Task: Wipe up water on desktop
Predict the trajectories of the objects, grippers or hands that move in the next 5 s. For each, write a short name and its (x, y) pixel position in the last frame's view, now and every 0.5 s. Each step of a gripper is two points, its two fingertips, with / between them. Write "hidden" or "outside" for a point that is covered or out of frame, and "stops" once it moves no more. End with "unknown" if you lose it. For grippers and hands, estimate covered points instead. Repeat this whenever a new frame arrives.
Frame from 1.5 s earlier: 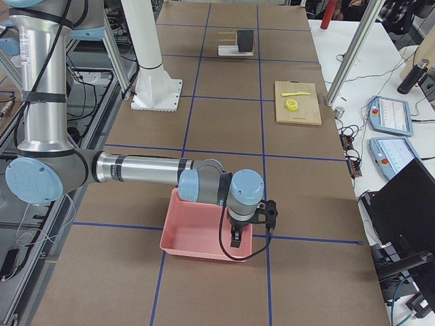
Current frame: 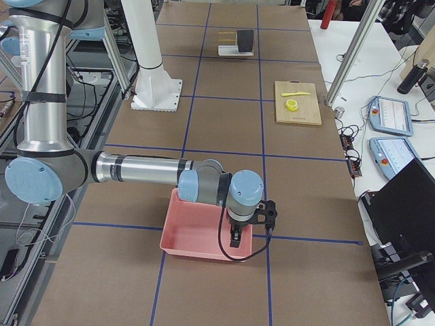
robot's left gripper: outside outside outside outside outside outside outside (248, 2)/(251, 5) (246, 10)/(249, 13) (244, 20)/(247, 24) (243, 23)/(245, 27)

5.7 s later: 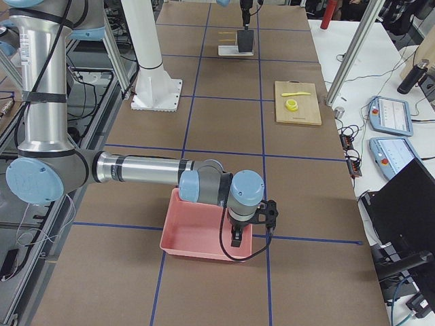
dark grey cloth: (245, 41) (245, 41) (245, 41) (245, 40) (245, 40) (245, 39) (249, 30) (253, 23) (257, 28) (261, 33) (263, 40)
robot's left gripper: (244, 27)/(246, 30) (244, 28)/(245, 31) (244, 30)/(246, 33) (244, 31)/(245, 33) (245, 32)/(245, 33) (245, 31)/(245, 31) (249, 22)/(249, 23) (253, 12)/(253, 12) (259, 12)/(259, 12) (261, 19)/(262, 19) (264, 32)/(264, 32)
robot's right gripper: (238, 215)/(235, 240) (238, 216)/(235, 241) (237, 216)/(235, 241) (238, 216)/(235, 241) (238, 215)/(236, 241) (238, 215)/(236, 240) (239, 214)/(237, 240) (246, 202)/(246, 227) (259, 179)/(263, 202) (263, 158)/(272, 178) (259, 138)/(272, 153)

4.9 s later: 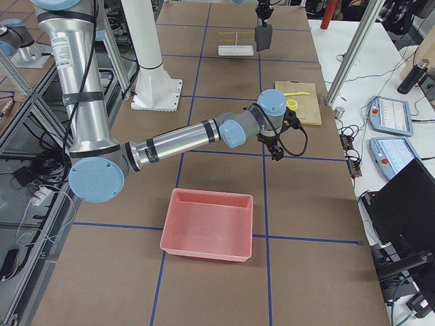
dark grey cloth: (264, 37) (263, 48) (261, 59) (260, 71) (255, 76) (248, 82) (244, 85) (243, 87) (243, 88) (244, 94) (244, 104)
robot's left gripper: (264, 29)/(264, 29) (262, 42)/(262, 43) (259, 55)/(259, 55) (259, 63)/(259, 63) (251, 71)/(252, 71) (246, 77)/(246, 77) (243, 79)/(244, 79) (243, 79)/(243, 80) (242, 80)/(243, 81) (242, 81)/(244, 82) (239, 76)/(250, 80)
robot's right gripper: (261, 141)/(274, 157) (253, 119)/(265, 134) (248, 102)/(260, 115) (241, 96)/(253, 106) (236, 90)/(248, 99) (232, 89)/(244, 98) (231, 89)/(243, 98) (233, 90)/(240, 97) (236, 92)/(236, 92) (236, 92)/(236, 92) (239, 98)/(239, 98)

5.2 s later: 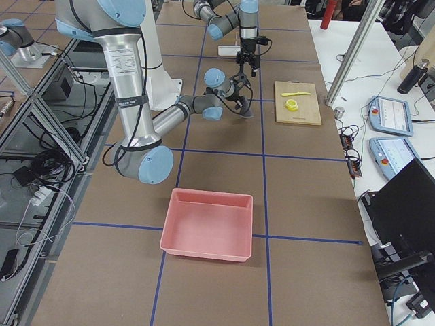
dark grey cloth: (245, 107) (259, 132) (254, 146) (247, 159) (238, 170) (221, 158) (204, 146) (212, 154) (224, 166) (230, 167) (236, 167)
robot's left gripper: (242, 73)/(253, 77) (248, 61)/(259, 64) (251, 56)/(261, 59) stops
robot's right gripper: (242, 103)/(242, 103) (255, 123)/(256, 123) (260, 148)/(261, 148) (240, 172)/(240, 172) (223, 169)/(223, 169) (206, 155)/(207, 156) (189, 138)/(189, 138) (195, 143)/(196, 144) (222, 164)/(223, 165) (250, 172)/(250, 173) (250, 167)/(250, 168)

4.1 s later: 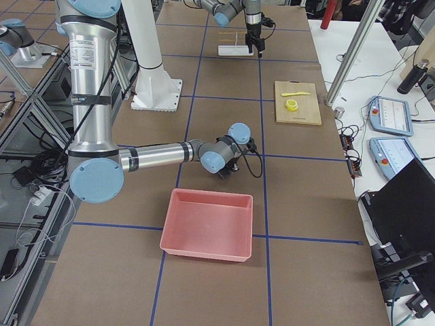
dark grey cloth: (225, 167) (231, 167) (237, 167) (240, 166) hidden hidden hidden hidden hidden hidden hidden
robot's right gripper: (226, 166)/(226, 166) (252, 172)/(252, 173) (247, 167)/(247, 167) (212, 154)/(212, 154) (189, 149)/(189, 149) (205, 154)/(205, 154) (235, 164)/(235, 164) (260, 160)/(260, 160) (275, 144)/(275, 145) (259, 159)/(260, 160) (243, 192)/(243, 193)

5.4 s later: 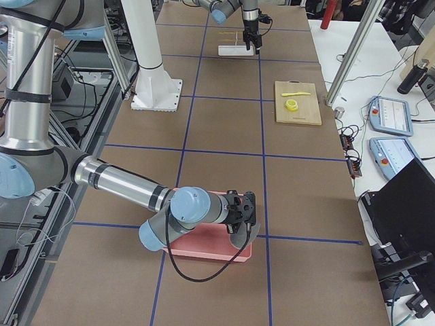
dark grey cloth: (244, 235) (254, 239) (238, 219) (221, 202) (216, 208) (210, 214) (205, 219) (206, 221) stops
robot's left gripper: (249, 51)/(257, 55) (248, 51)/(256, 55) (248, 52)/(256, 56) (248, 51)/(256, 55) (247, 50)/(255, 53) (249, 26)/(254, 30) (247, 3)/(249, 8) outside/(243, 1) stops
robot's right gripper: (244, 213)/(244, 213) (254, 219)/(254, 220) (242, 191)/(242, 192) (217, 185)/(217, 186) (205, 195)/(205, 196) (201, 197)/(201, 198) (200, 199)/(200, 202) (204, 193)/(202, 211) (221, 189)/(219, 212) (244, 201)/(242, 224) (245, 214)/(244, 239)

